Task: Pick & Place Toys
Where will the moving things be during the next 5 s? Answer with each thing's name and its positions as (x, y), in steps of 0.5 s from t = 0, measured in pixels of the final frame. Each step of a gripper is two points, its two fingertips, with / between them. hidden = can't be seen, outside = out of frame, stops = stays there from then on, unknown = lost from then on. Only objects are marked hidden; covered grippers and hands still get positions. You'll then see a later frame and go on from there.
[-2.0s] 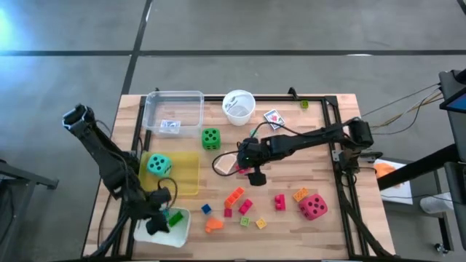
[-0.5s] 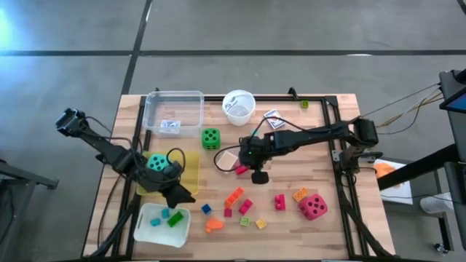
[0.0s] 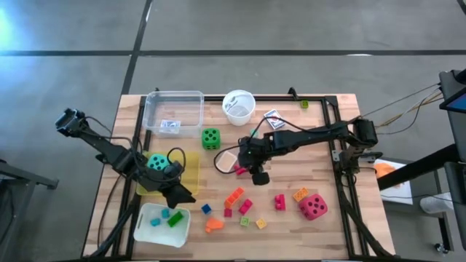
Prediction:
pink toy brick: (241, 168) (240, 169) (240, 169) (240, 168) (240, 168) (240, 168) (239, 165) (237, 162) (234, 164) (230, 165) (228, 166)
robot's left gripper: (192, 195)/(195, 201) (193, 195)/(196, 201) (198, 189)/(201, 195) (199, 191)/(201, 196) (199, 190)/(201, 195) (199, 190)/(201, 195) (199, 189)/(202, 194) (203, 163)/(209, 161) (218, 153)/(221, 157) (222, 157)/(221, 167) (220, 162)/(219, 173)
robot's right gripper: (245, 172)/(244, 166) (244, 173)/(240, 160) (244, 173)/(240, 160) (243, 172)/(239, 159) (245, 171)/(242, 164) (246, 171)/(244, 166) (246, 171)/(246, 170) (239, 164)/(239, 164) (230, 167)/(230, 167) stops

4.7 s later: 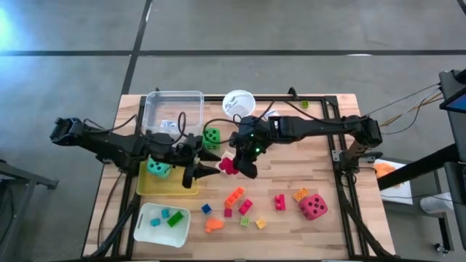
pink toy brick: (229, 166) (227, 166) (225, 168) (224, 167) (223, 167) (222, 166) (221, 168) (209, 176) (181, 203) (161, 226) (160, 228)
robot's left gripper: (221, 160)/(220, 171) (220, 161)/(220, 173) (223, 161)/(223, 175) (224, 159)/(224, 169) (226, 157)/(226, 166) (226, 161)/(226, 167) (226, 163)/(225, 167) (216, 169)/(215, 172) (185, 201)/(186, 205) (165, 225)/(167, 230) (165, 230)/(167, 236)
robot's right gripper: (229, 170)/(229, 170) (228, 170)/(228, 170) (225, 173)/(225, 172) (224, 173)/(224, 172) (222, 172)/(222, 172) (221, 172)/(221, 171) (220, 173)/(220, 171) (226, 181)/(225, 171) (236, 179)/(237, 168) stops

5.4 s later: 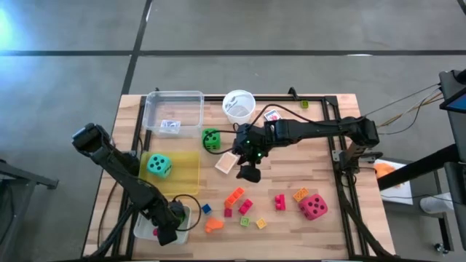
pink toy brick: (159, 230) (160, 229) (162, 229) (163, 228) (164, 226) stops
robot's left gripper: (165, 228)/(166, 233) (166, 226)/(168, 231) (165, 224)/(169, 234) (163, 223)/(168, 236) (160, 226)/(166, 239) (160, 225)/(165, 236) (181, 202)/(189, 209) (192, 186)/(198, 197) (200, 196)/(204, 206) (209, 199)/(205, 210) (214, 196)/(208, 206)
robot's right gripper: (237, 178)/(238, 166) (237, 178)/(238, 166) (238, 178)/(238, 166) (238, 178)/(238, 166) (238, 178)/(238, 166) (245, 180)/(243, 167) (255, 173)/(256, 160) (265, 169)/(268, 156) (277, 166)/(279, 155) stops

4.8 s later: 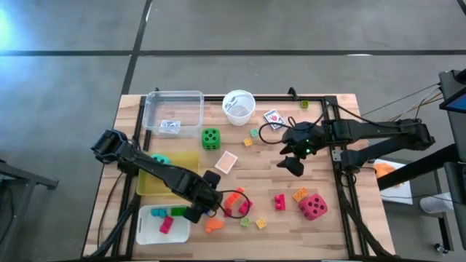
blue toy brick: (206, 209) (206, 210) hidden hidden (207, 212) (202, 208) (183, 218) (178, 228) stops
robot's left gripper: (213, 195)/(207, 205) (214, 200)/(208, 209) (213, 200)/(206, 209) (210, 205)/(207, 210) (208, 210)/(208, 210) (211, 201)/(211, 201) (177, 217)/(177, 217) (177, 223)/(177, 223) stops
robot's right gripper: (277, 166)/(280, 155) (277, 166)/(280, 155) (277, 166)/(280, 155) (277, 166)/(280, 155) (277, 166)/(280, 155) (277, 166)/(280, 155) (271, 163)/(273, 152) (270, 157)/(273, 146) stops

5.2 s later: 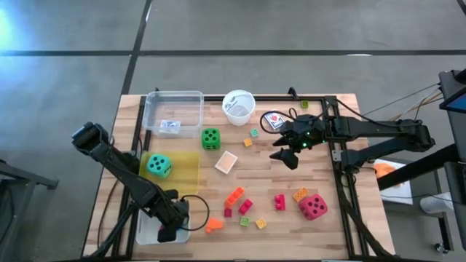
robot's left gripper: (176, 220)/(176, 226) (172, 217)/(172, 229) (190, 192)/(194, 202) (211, 180)/(217, 188) (218, 161)/(225, 168) (219, 158)/(226, 165) (218, 157)/(228, 167) stops
robot's right gripper: (270, 157)/(273, 147) (270, 158)/(273, 147) (270, 157)/(272, 147) (273, 158)/(278, 148) (272, 153)/(278, 145) (272, 153)/(279, 144) (273, 153)/(279, 144) (278, 146)/(284, 137) stops

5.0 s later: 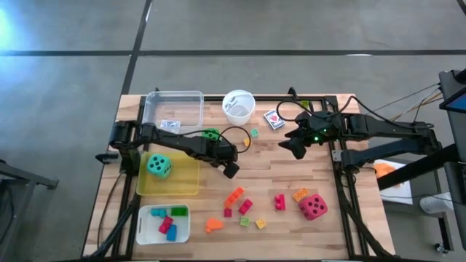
pale pink card deck: (226, 162) (227, 163) (227, 164) (230, 166) stops
robot's left gripper: (219, 158)/(231, 168) (218, 161)/(230, 171) (221, 162)/(229, 171) (222, 163)/(229, 171) (227, 168)/(229, 171) (226, 169)/(231, 177) (229, 168)/(236, 181) (229, 165)/(236, 179) (228, 164)/(235, 179) stops

